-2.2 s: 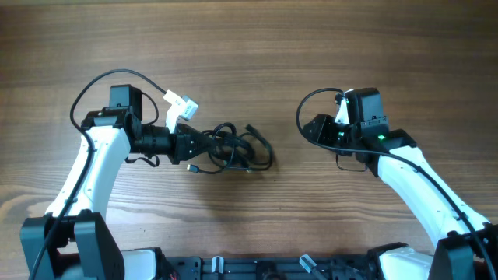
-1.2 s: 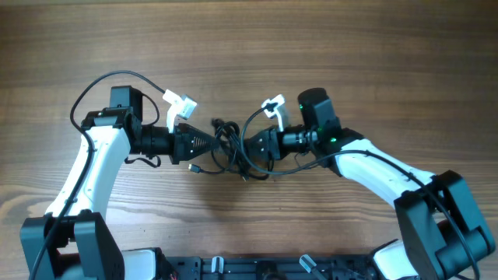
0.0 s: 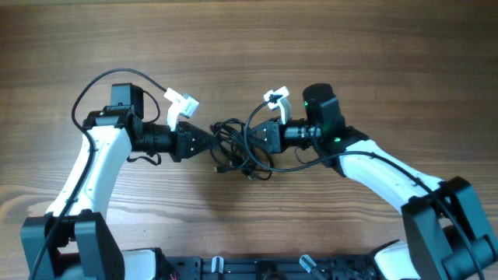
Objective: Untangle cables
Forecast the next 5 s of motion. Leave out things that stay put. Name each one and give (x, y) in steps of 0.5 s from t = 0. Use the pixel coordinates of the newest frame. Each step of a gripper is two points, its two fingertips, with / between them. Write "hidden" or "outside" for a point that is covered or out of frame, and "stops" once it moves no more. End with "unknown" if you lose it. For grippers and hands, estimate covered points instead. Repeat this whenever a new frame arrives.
tangled black cable bundle: (239, 149) (247, 138) (251, 130) (262, 111) (273, 101) (266, 135) (261, 143) (258, 143) (256, 142) (255, 140) (255, 134)
robot's left gripper: (216, 140)/(216, 140) (217, 139)/(218, 139) (218, 137)/(218, 137) (218, 137)/(218, 137) (212, 138)/(218, 143) (211, 124)/(218, 127) (230, 130)/(234, 133) (233, 131)/(236, 134) (234, 133)/(236, 136) (235, 128)/(237, 132) (249, 118)/(254, 120)
robot's right gripper: (245, 135)/(246, 135) (255, 114)/(255, 114) (263, 113)/(263, 112) (268, 95)/(269, 95) (278, 92)/(279, 91) (271, 119)/(271, 119) (270, 120)/(270, 120) stops

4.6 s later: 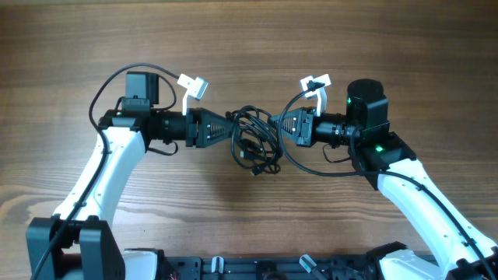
tangled black cable bundle: (255, 140) (254, 132) (255, 129) (257, 126) (258, 127) (259, 133) (262, 125) (267, 111) (255, 130) (247, 147) (250, 153)
robot's left gripper: (236, 125)/(238, 129) (248, 117)/(253, 119) (245, 108)/(251, 111) (257, 101)/(263, 104) (258, 94)/(258, 94) (242, 112)/(242, 112) (233, 113)/(233, 113) (231, 108)/(232, 108) (215, 117)/(215, 117) (235, 126)/(235, 126) (243, 129)/(243, 129)
robot's right gripper: (269, 121)/(269, 121) (267, 122)/(267, 122) (268, 121)/(268, 121) (268, 120)/(268, 120) (268, 121)/(269, 121) (277, 121)/(277, 121) (276, 92)/(277, 92) (284, 63)/(285, 63) (297, 83)/(298, 83) (288, 113)/(302, 104) (267, 147)/(271, 140)

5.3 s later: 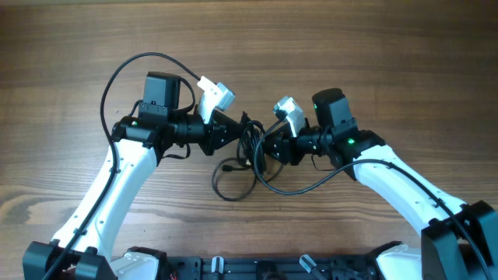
tangled black cable bundle: (248, 153) (250, 153) (268, 143) (262, 144) (253, 149) (250, 154) (249, 160) (251, 162) (250, 166) (249, 166) (251, 162)
robot's left gripper: (245, 130)/(245, 130) (246, 130)/(246, 130) (247, 127)/(247, 127) (245, 116)/(245, 116) (231, 125)/(231, 125) (229, 127)/(229, 127) (239, 136)/(239, 136) stops
robot's right gripper: (260, 147)/(267, 139) (259, 130)/(261, 128) (280, 111)/(280, 111) (278, 83)/(278, 83) (316, 55)/(316, 55) (283, 103)/(283, 103) (257, 131)/(261, 131) (252, 132)/(257, 130) (248, 139)/(253, 137) (243, 133)/(248, 131) (252, 122)/(255, 122)

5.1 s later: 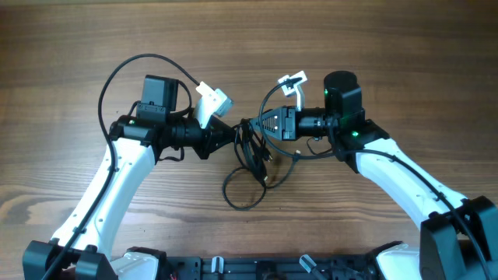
tangled black cable bundle: (252, 161) (247, 164) (245, 166) (246, 166) (243, 164) (243, 160) (241, 154) (205, 136) (225, 140) (239, 148) (231, 158)
robot's left gripper: (238, 135)/(238, 135) (237, 136)/(237, 136) (238, 136)/(238, 136) (238, 136)/(238, 136) (239, 136)/(239, 136) (239, 135)/(239, 135) (234, 125)/(234, 125) (172, 118)/(173, 118) (209, 120)/(210, 120) (226, 129)/(226, 129) (227, 128)/(227, 129)
robot's right gripper: (249, 124)/(253, 124) (252, 136)/(256, 133) (253, 143)/(257, 138) (252, 144)/(256, 138) (251, 147)/(253, 141) (251, 133)/(252, 132) (258, 127)/(259, 127) (284, 120)/(284, 120) (282, 120)/(283, 120) (268, 123)/(272, 122) (245, 146)/(249, 143)

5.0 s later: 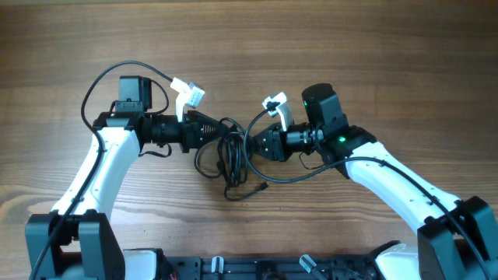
tangled black cable bundle: (231, 158) (231, 159) (229, 159) (226, 158) (223, 160) (217, 161) (215, 160) (215, 159) (213, 153) (211, 143) (208, 132)
robot's left gripper: (227, 128)/(227, 129) (227, 128)/(227, 129) (227, 128)/(227, 129) (226, 128)/(227, 129) (226, 128)/(227, 129) (226, 128)/(227, 129) (226, 128)/(227, 129) (226, 128)/(227, 129) (217, 119)/(217, 119) (210, 118)/(210, 118) (163, 121)/(163, 121)
robot's right gripper: (245, 146)/(249, 143) (238, 141)/(244, 137) (237, 143)/(244, 141) (238, 138)/(244, 138) (226, 150)/(231, 148) (221, 150)/(226, 148) (215, 152)/(220, 151) (211, 149)/(214, 149) (232, 128)/(232, 128) (270, 119)/(270, 119) (336, 107)/(336, 107)

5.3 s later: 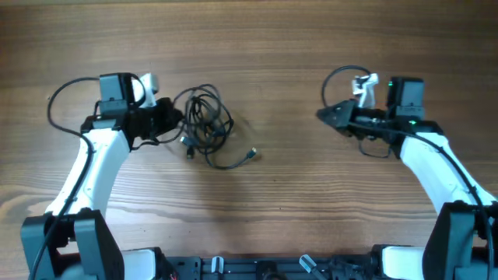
tangled black cable bundle: (206, 125) (232, 141) (236, 154) (234, 152) (234, 142) (230, 131) (234, 126) (243, 127) (237, 116) (221, 113) (207, 125)
robot's left gripper: (181, 115)/(181, 115) (220, 123)/(220, 123) (227, 128)/(227, 129) (227, 128)/(228, 129) (220, 119)/(221, 119) (195, 118)/(197, 117) (198, 116)/(200, 116) (210, 109)/(212, 109) (211, 105)/(211, 106) (106, 101)/(106, 101) (180, 107)/(180, 107)
robot's right gripper: (317, 114)/(320, 115) (283, 119)/(288, 118) (256, 136)/(260, 131) (244, 133)/(244, 133) (248, 111)/(248, 111) (258, 101)/(258, 101) (263, 96)/(263, 96) (285, 85)/(285, 85) (298, 85)/(298, 85) (353, 67)/(353, 67) (335, 87)/(336, 88)

